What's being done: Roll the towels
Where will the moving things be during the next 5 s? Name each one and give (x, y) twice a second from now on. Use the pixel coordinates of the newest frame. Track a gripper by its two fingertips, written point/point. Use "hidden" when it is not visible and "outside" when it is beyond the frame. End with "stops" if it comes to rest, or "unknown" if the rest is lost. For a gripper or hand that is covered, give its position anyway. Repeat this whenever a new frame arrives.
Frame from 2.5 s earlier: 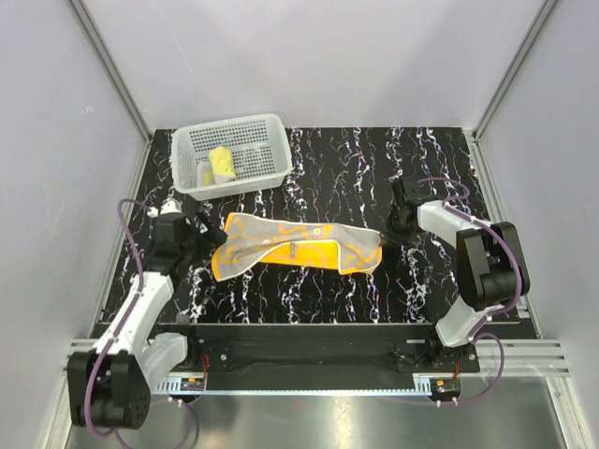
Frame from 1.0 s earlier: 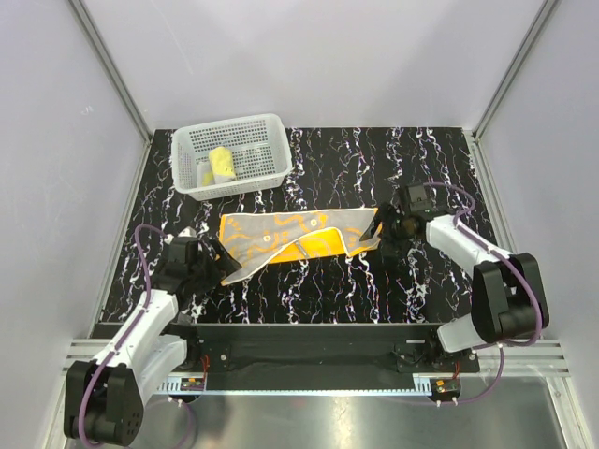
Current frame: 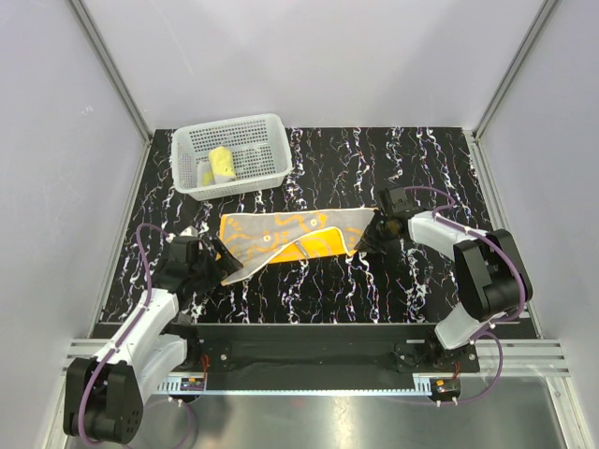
orange and grey patterned towel: (293, 239) (296, 245) (300, 251) (304, 260) (305, 272) (305, 272) (305, 272) (305, 272) (305, 272) (305, 272) (305, 263)
white plastic basket: (231, 156) (231, 156) (231, 156) (231, 156) (231, 156) (231, 156) (231, 156) (228, 143) (222, 141) stops
yellow rolled towel: (222, 165) (222, 165) (222, 165) (222, 165) (222, 165) (222, 165) (222, 165) (221, 152) (214, 148) stops
robot's left gripper: (218, 282)/(241, 265) (221, 280)/(239, 267) (228, 276)/(228, 276) (210, 271)/(210, 271) (200, 281)/(220, 259) (199, 247)/(220, 227) (216, 224)/(235, 206) (223, 193)/(242, 175) (213, 192)/(233, 175) (215, 228)/(236, 211) (216, 239)/(237, 221)
robot's right gripper: (357, 248)/(357, 248) (367, 262)/(367, 262) (374, 280)/(374, 280) (382, 300)/(382, 300) (374, 303)/(397, 321) (374, 269)/(397, 288) (372, 236)/(393, 252) (371, 216)/(391, 230) (378, 213)/(401, 226) (387, 260)/(404, 272) (386, 259)/(386, 259)

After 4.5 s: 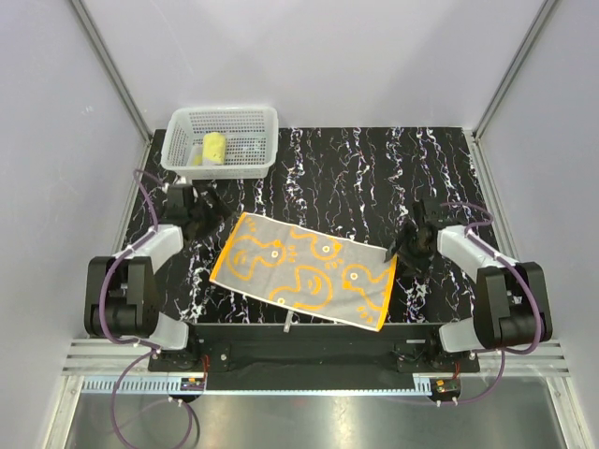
orange and grey patterned towel: (305, 272) (305, 263) (305, 256) (305, 256) (306, 256) (306, 256) (307, 256) (307, 256) (307, 252) (307, 245) (307, 238)
robot's left gripper: (215, 228)/(236, 211) (216, 239)/(237, 221) (212, 239)/(234, 222) (200, 247)/(222, 229) (217, 285)/(236, 267) (212, 291)/(231, 273) (221, 294)/(232, 284) (225, 292)/(229, 288) (226, 283)/(226, 283) (222, 264)/(222, 264) (220, 243)/(220, 243)
robot's right gripper: (387, 260)/(404, 273) (386, 259)/(386, 259) (383, 232)/(383, 232) (388, 219)/(409, 231) (389, 269)/(407, 285) (389, 274)/(407, 290) (391, 277)/(401, 286) (387, 282)/(391, 286) (391, 284)/(391, 284) (393, 257)/(393, 257) (387, 228)/(387, 228)

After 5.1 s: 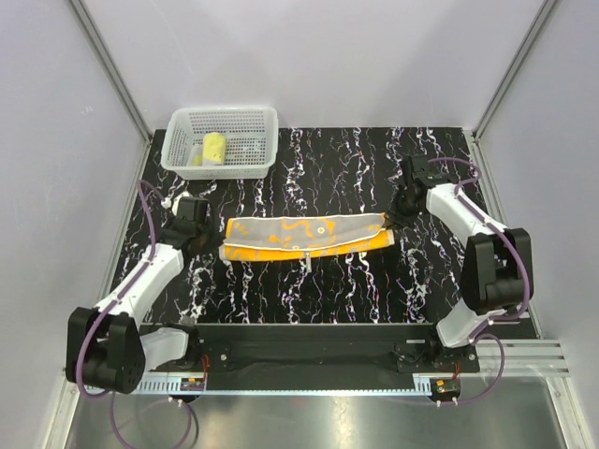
orange and grey patterned towel: (307, 237) (308, 233) (310, 229) (310, 227) (310, 227) (310, 228) (310, 230) (296, 238) (291, 240) stops
robot's left gripper: (220, 241)/(220, 241) (225, 222)/(225, 222) (228, 218)/(228, 218) (214, 214)/(235, 201) (207, 221)/(231, 206) (228, 249)/(251, 236) (231, 238)/(253, 226) (211, 224)/(233, 211) (220, 218)/(245, 207) (232, 243)/(257, 234) (286, 248)/(310, 248)
robot's right gripper: (386, 227)/(386, 227) (388, 223)/(388, 223) (387, 220)/(388, 220) (383, 209)/(400, 220) (398, 212)/(420, 225) (383, 230)/(398, 240) (378, 247)/(382, 250) (342, 280)/(362, 291) (352, 280)/(372, 290) (355, 277)/(359, 280) (362, 281)/(362, 281)

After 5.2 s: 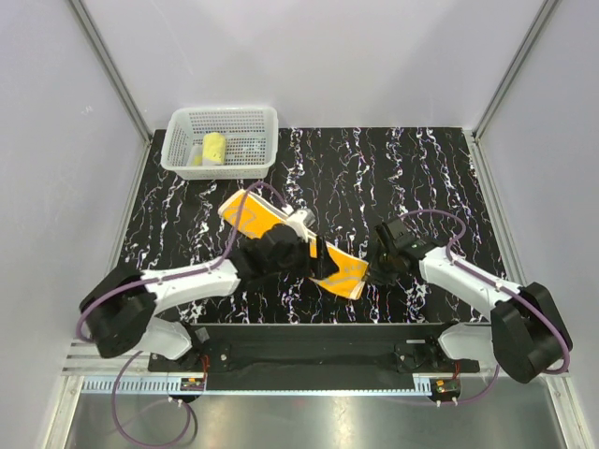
robot's left gripper: (317, 263)/(338, 267) (336, 269)/(354, 273) (337, 280)/(351, 283) (325, 269)/(341, 276) (318, 270)/(336, 278) (334, 266)/(350, 274) (333, 270)/(350, 277) (327, 275)/(345, 281) (325, 276)/(342, 282) (314, 278)/(334, 289) (336, 275)/(359, 294)
robot's right gripper: (365, 279)/(365, 279) (362, 267)/(362, 267) (352, 262)/(352, 262) (339, 262)/(339, 262) (325, 248)/(336, 253) (365, 234)/(379, 242) (362, 274)/(374, 284) (348, 265)/(358, 274) (336, 270)/(339, 273) (343, 262)/(344, 263) (347, 271)/(348, 272)

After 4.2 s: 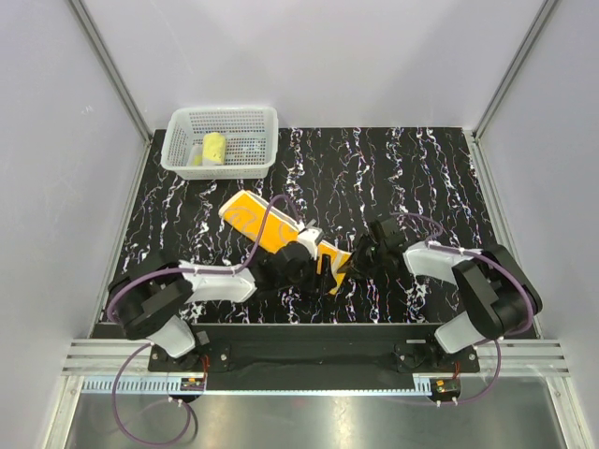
robot's left gripper: (318, 277)/(336, 284) (326, 278)/(348, 294) (330, 278)/(351, 296) (337, 280)/(339, 282) (334, 286)/(335, 287) (323, 280)/(324, 281) (326, 273)/(328, 273) (328, 280)/(331, 279) (325, 278)/(327, 277) (324, 278)/(328, 276) (299, 267)/(319, 266)
robot's right gripper: (339, 271)/(341, 272) (346, 269)/(347, 269) (348, 273)/(349, 274) (347, 274)/(347, 275) (342, 258)/(363, 269) (358, 235)/(380, 248) (340, 259)/(357, 270) (326, 266)/(340, 278) (327, 264)/(339, 275) (329, 266)/(331, 269) (332, 262)/(334, 263)

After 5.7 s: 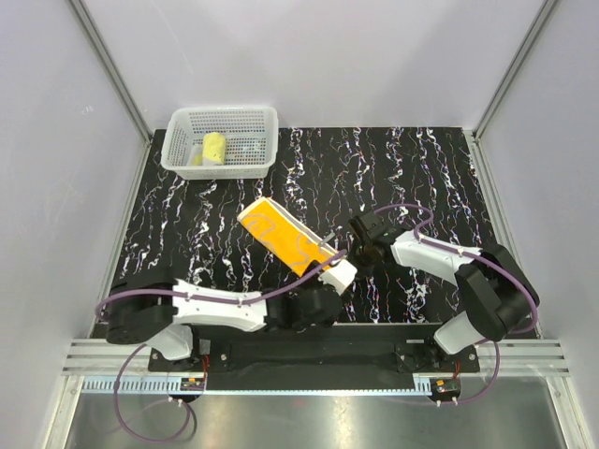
robot's left gripper: (319, 278)/(339, 296) (332, 287)/(347, 301) (335, 291)/(336, 293) (337, 290)/(338, 291) (332, 289)/(333, 289) (334, 272)/(335, 272) (329, 277)/(330, 276) (326, 277)/(327, 277) (326, 276)/(326, 275) (316, 272)/(328, 265) (315, 274)/(340, 287)
robot's right gripper: (341, 276)/(342, 277) (340, 279)/(342, 279) (340, 280)/(342, 281) (342, 258)/(365, 270) (361, 244)/(382, 259) (348, 255)/(364, 267) (337, 257)/(352, 269) (331, 265)/(346, 276) (333, 267)/(338, 271) (338, 266)/(341, 267) (342, 270)/(345, 272)

